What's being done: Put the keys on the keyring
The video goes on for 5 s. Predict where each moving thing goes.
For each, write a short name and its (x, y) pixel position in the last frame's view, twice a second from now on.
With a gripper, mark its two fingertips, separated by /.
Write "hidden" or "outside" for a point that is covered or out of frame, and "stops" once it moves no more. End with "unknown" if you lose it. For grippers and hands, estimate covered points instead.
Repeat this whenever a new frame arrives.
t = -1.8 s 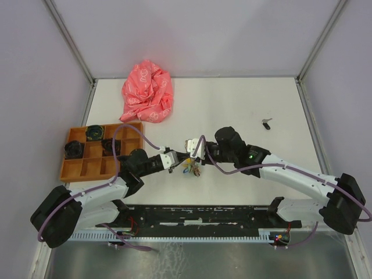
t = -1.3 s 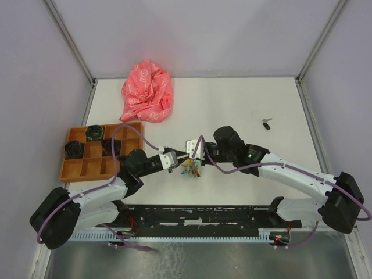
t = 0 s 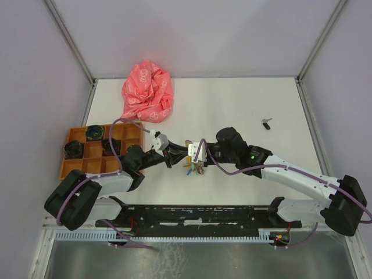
robot's left gripper: (190, 149)/(191, 152) (191, 148)/(192, 149) (192, 150)/(192, 150) (191, 152)/(191, 152) (192, 155)/(192, 155) (192, 156)/(192, 156) (192, 157)/(192, 157) (193, 157)/(193, 157) (189, 151)/(190, 154) (189, 153)/(190, 155) (190, 155)/(190, 157)

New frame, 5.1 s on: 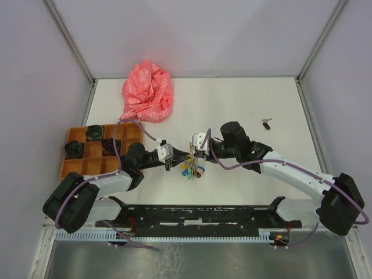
robot's right gripper: (194, 155)/(194, 155) (194, 154)/(194, 154) (194, 153)/(194, 153) (193, 155)/(193, 155) (198, 156)/(199, 151) (197, 154)/(199, 149) (194, 154)/(195, 150) (196, 157)/(198, 155) (198, 151)/(200, 149) (195, 152)/(196, 151) (192, 154)/(194, 154)

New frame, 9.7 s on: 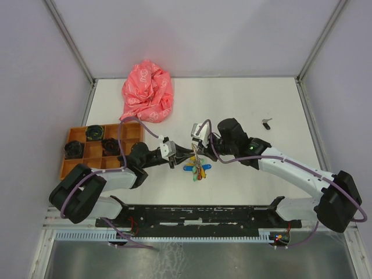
robot's right gripper: (197, 152)/(197, 152) (196, 154)/(196, 154) (200, 147)/(201, 145) (198, 151)/(199, 147) (196, 153)/(196, 150) (195, 153)/(195, 153) (195, 152)/(195, 152) (196, 153)/(196, 153) (199, 155)/(199, 155) (197, 155)/(197, 155) (205, 153)/(205, 150)

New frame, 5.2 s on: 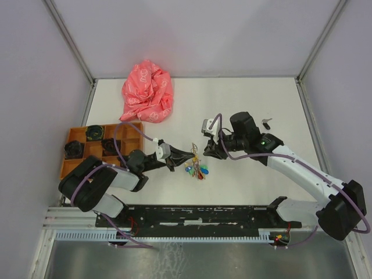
keyring with colourful tagged keys: (197, 167) (197, 166) (196, 166) (197, 165) (198, 163) (198, 161) (198, 158) (197, 155) (198, 153) (197, 153) (197, 157)
robot's left gripper: (195, 154)/(195, 154) (194, 154)/(194, 154) (194, 153)/(194, 153) (195, 154)/(195, 154) (195, 152)/(196, 155) (195, 152)/(195, 155) (194, 150)/(195, 153) (194, 147)/(199, 153) (197, 146)/(198, 146) (196, 147)/(196, 147) (192, 152)/(194, 154)
robot's right gripper: (204, 154)/(204, 151) (197, 154)/(198, 151) (196, 153)/(197, 152) (196, 154)/(196, 154) (198, 151)/(198, 151) (203, 150)/(203, 150) (198, 142)/(198, 142) (196, 141)/(196, 141) (196, 141)/(196, 141) (201, 143)/(201, 143) (204, 147)/(204, 147)

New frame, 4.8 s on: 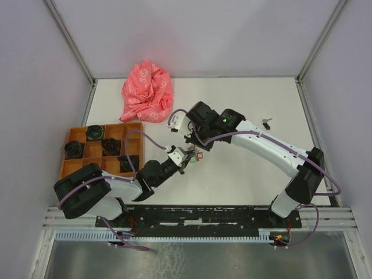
keyring with colourful tagged keys: (196, 155) (200, 161) (202, 165) (202, 166) (201, 167) (200, 166) (198, 165) stops
robot's left gripper: (194, 151)/(194, 151) (193, 151)/(196, 156) (197, 152)/(199, 158) (200, 153)/(201, 156) (201, 154)/(202, 155) (199, 155)/(199, 155) (197, 155)/(197, 155) (195, 156)/(195, 156) stops
robot's right gripper: (201, 145)/(201, 145) (206, 151)/(206, 151) (205, 154)/(205, 154) (204, 155)/(204, 155) (203, 155)/(203, 155) (208, 156)/(208, 155) (209, 158)/(211, 152) (200, 159)/(201, 155) (198, 159)/(198, 155) stops

